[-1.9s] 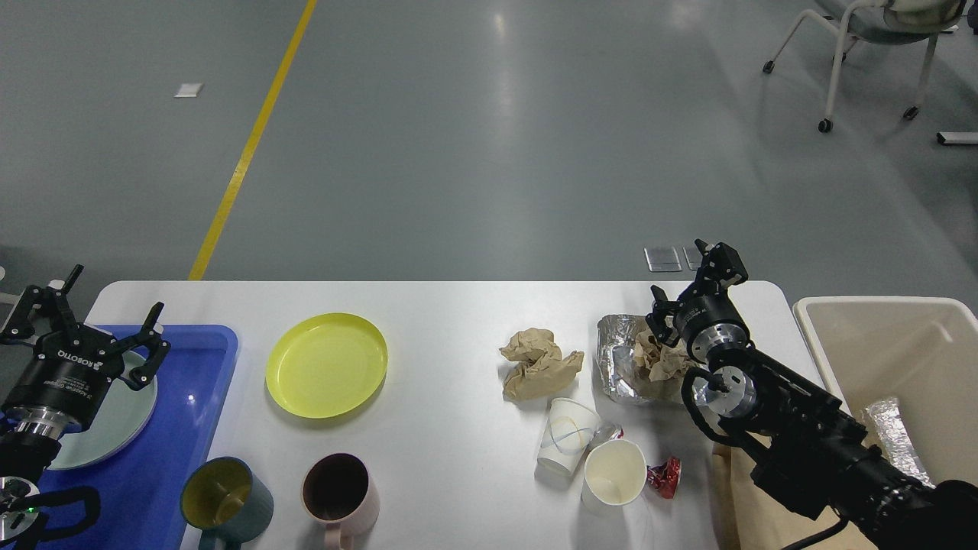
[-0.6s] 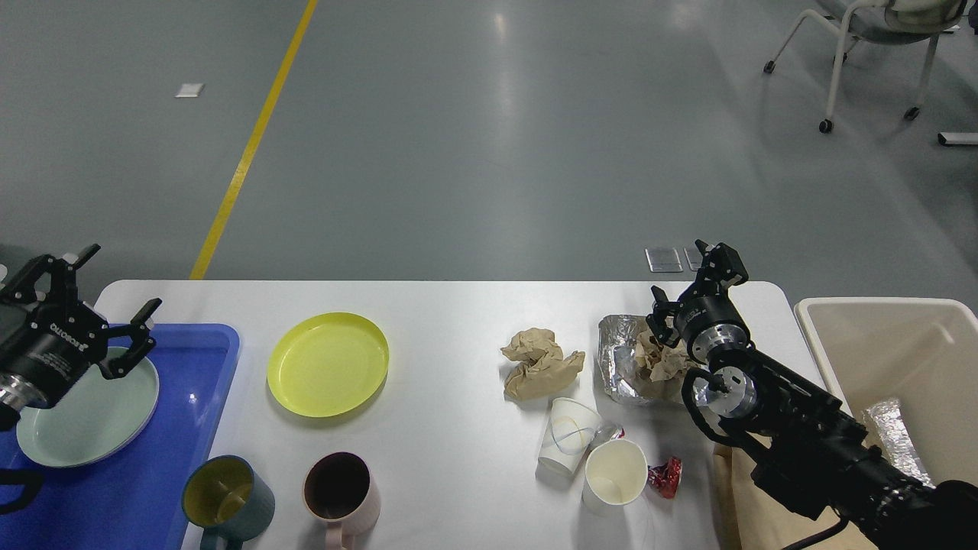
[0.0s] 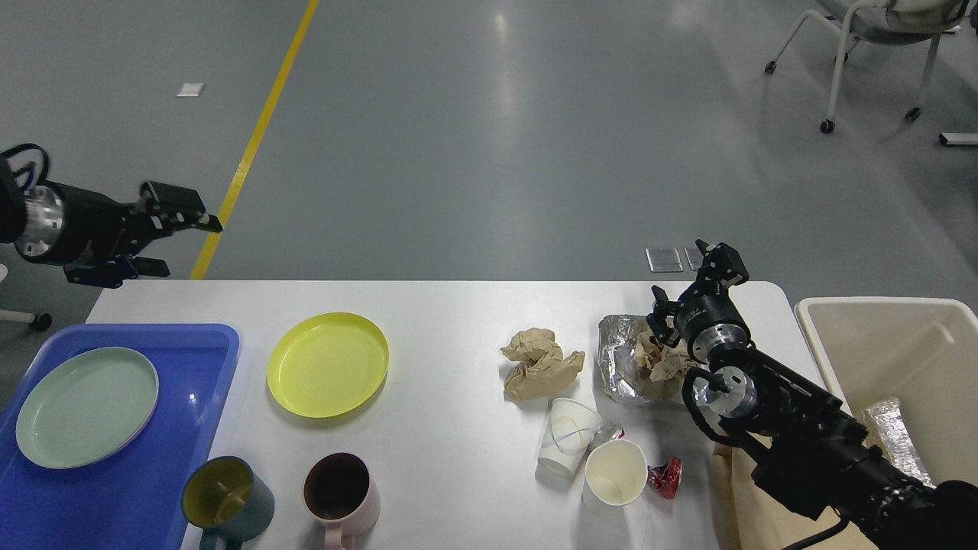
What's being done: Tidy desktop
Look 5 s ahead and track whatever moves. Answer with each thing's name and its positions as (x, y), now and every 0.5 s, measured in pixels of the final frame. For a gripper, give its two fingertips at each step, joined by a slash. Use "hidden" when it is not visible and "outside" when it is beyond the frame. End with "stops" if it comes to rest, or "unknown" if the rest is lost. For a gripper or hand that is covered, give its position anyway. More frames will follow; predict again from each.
pink mug: (341, 497) (341, 497) (341, 497) (341, 497) (341, 497) (341, 497) (341, 497) (341, 497) (326, 498) (314, 463) (309, 408)
robot's left gripper: (205, 208)/(163, 253) (273, 240)/(197, 235) (358, 282)/(262, 273) (351, 283)/(243, 286) (349, 340)/(266, 336) (352, 434)/(286, 425) (330, 479)/(275, 454) (340, 482)/(305, 466) (303, 481)/(303, 481) (287, 467)/(287, 467) (278, 385)/(278, 385)

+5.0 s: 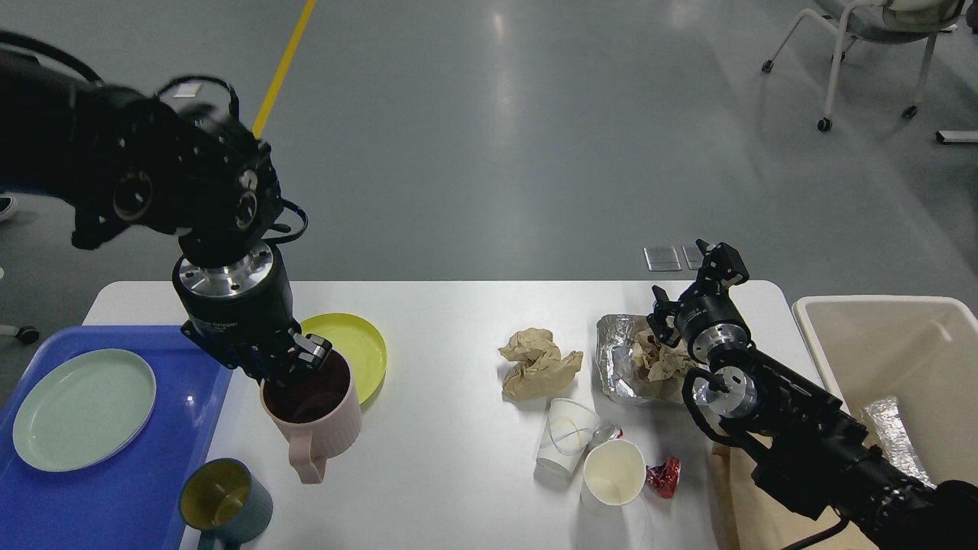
pink mug: (312, 409) (213, 374) (113, 341) (73, 450) (80, 499) (106, 496) stops
robot's left gripper: (277, 385)/(277, 385) (236, 334)/(236, 334) (53, 345)/(53, 345) (23, 469)/(23, 469) (44, 508)/(43, 509) (106, 483)/(35, 511) (94, 491)/(19, 523) (76, 351)/outside (199, 264)/(91, 279) (217, 290)/(104, 306) (235, 385)/(149, 401)

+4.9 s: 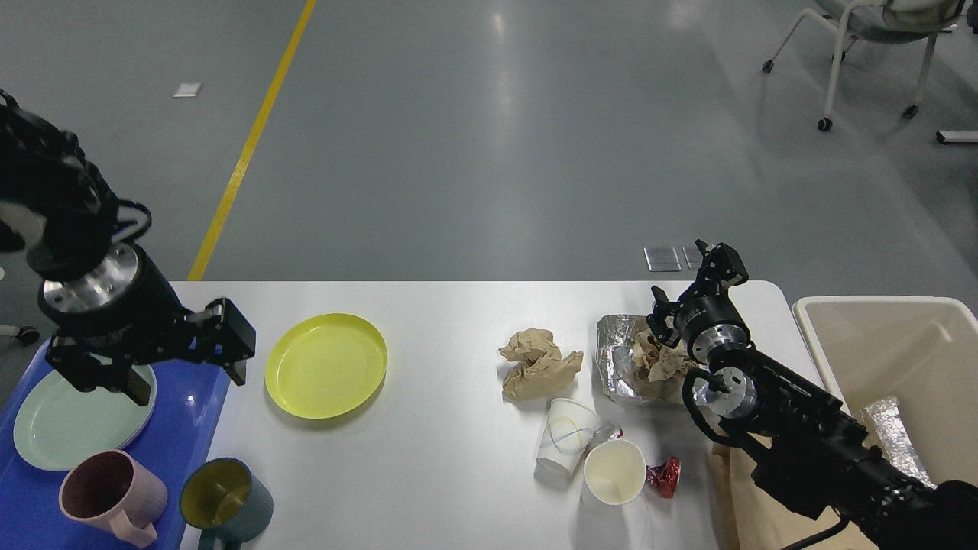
dark teal mug: (226, 501) (226, 501) (226, 501) (226, 501) (233, 502) (230, 508) (181, 451) (100, 410) hidden (2, 504) (8, 509)
robot's left gripper: (235, 363)/(145, 381) (266, 460)/(194, 471) (286, 484)/(221, 495) (279, 486)/(242, 492) (273, 495)/(265, 496) (266, 499)/(263, 500) (223, 417)/(219, 417) (181, 396)/(179, 396) outside outside (16, 497)/(9, 500)

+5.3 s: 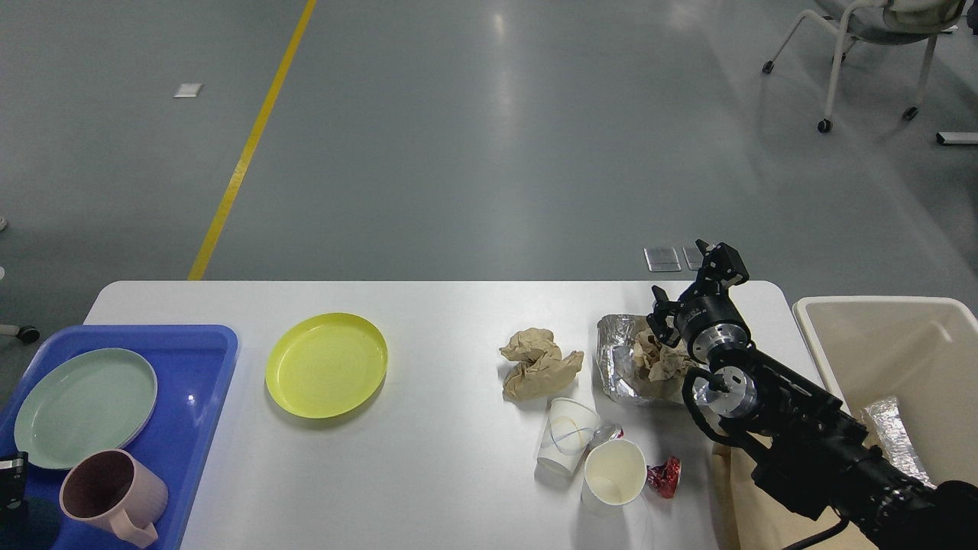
robot's left gripper: (23, 508)/(12, 513) (72, 469)/(3, 511) outside (91, 211)/outside (238, 222)/(133, 244) (240, 222)/(137, 246) (284, 331)/(215, 354) (291, 370)/(242, 410) (293, 375)/(250, 413) (293, 392)/(266, 419) (290, 400)/(276, 415)

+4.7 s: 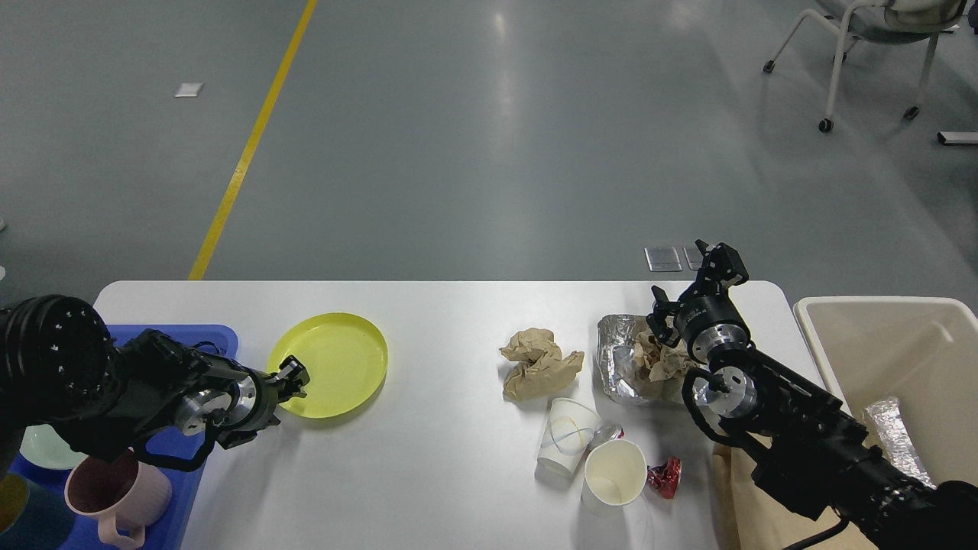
yellow plate: (327, 365) (327, 365) (344, 377) (327, 342) (346, 294) (250, 262) (104, 313) (63, 366) (79, 390) (81, 399) (79, 405)
robot's left gripper: (292, 395)/(271, 416) (285, 408)/(280, 414) (289, 417)/(289, 417) (273, 392)/(273, 392) (260, 315)/(260, 315) (184, 294)/(184, 294) outside outside outside (18, 417)/outside (24, 374)/outside

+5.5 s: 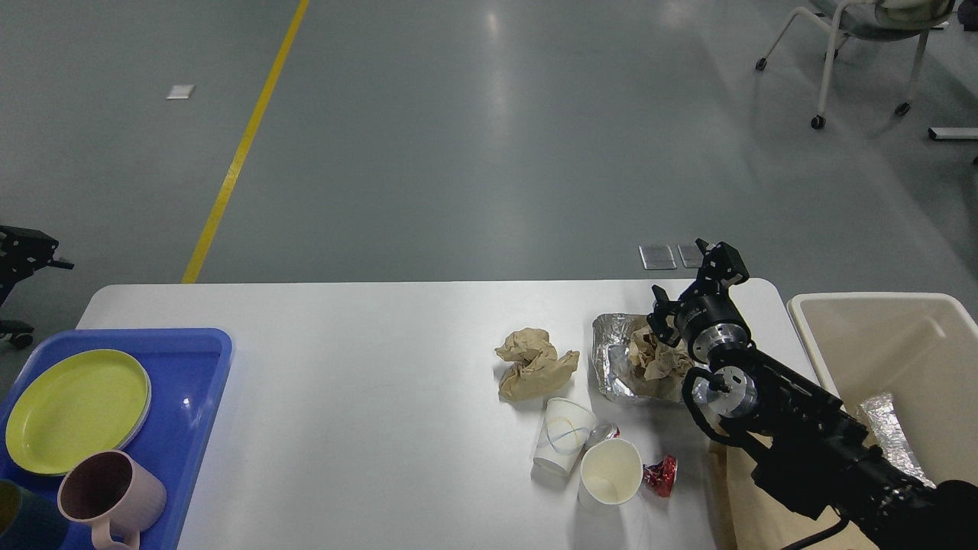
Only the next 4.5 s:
robot's left gripper: (62, 279)/(18, 334) (75, 167)/(126, 225) (151, 238)/(212, 272) (139, 255)/(203, 288) (138, 250)/(205, 281) (154, 248)/(221, 276) (163, 270)/(231, 294) stops

